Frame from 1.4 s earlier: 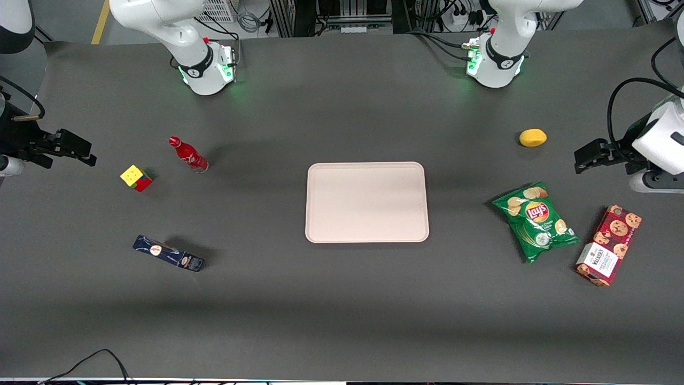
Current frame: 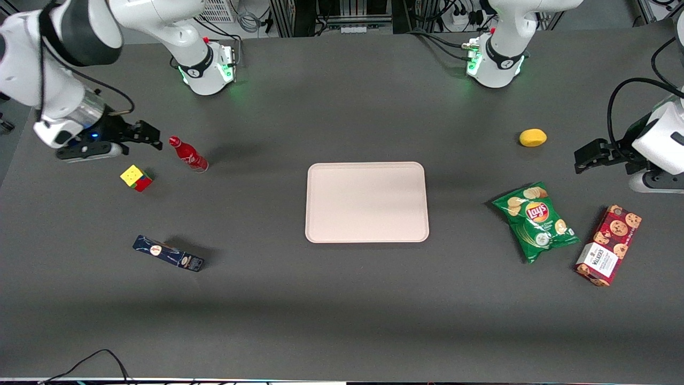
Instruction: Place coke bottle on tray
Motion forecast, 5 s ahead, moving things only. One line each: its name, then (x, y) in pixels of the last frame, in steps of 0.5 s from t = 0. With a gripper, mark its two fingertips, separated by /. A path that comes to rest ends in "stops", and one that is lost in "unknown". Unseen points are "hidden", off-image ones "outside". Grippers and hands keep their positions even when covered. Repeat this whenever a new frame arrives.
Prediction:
red coke bottle: (189, 155) (189, 155) (189, 155) (189, 155) (189, 155) (189, 155) (189, 155) (185, 157) (160, 156) (158, 159) (198, 163)
gripper: (129, 152)/(160, 148) (152, 145)/(181, 140) (160, 144)/(189, 140) (158, 144)/(187, 140) (160, 143)/(188, 140) (167, 144)/(184, 142) (172, 144)/(181, 143) (168, 145)/(178, 143) (137, 142)/(148, 141) (126, 139)/(138, 137) (173, 144)/(187, 141)

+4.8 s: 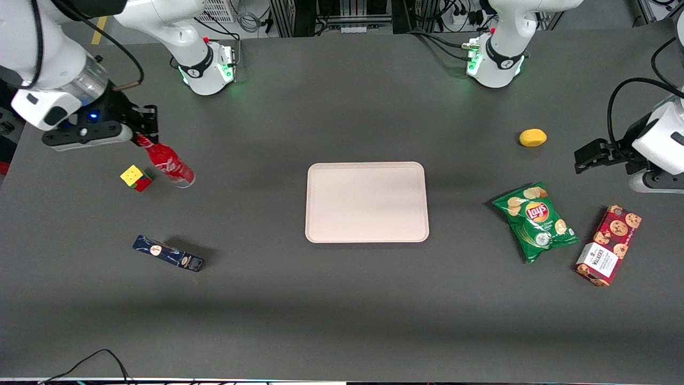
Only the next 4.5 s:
red coke bottle: (168, 163) (237, 164) (295, 163) (315, 178) (320, 191) (322, 195) stops
gripper: (143, 143)/(156, 141) (216, 145)/(229, 143) (284, 148)/(296, 147) (309, 165)/(320, 165) (312, 182)/(323, 183) (315, 188)/(325, 188) (308, 188)/(332, 190) (289, 192)/(323, 195) (215, 203)/(253, 203) (125, 187)/(160, 186)

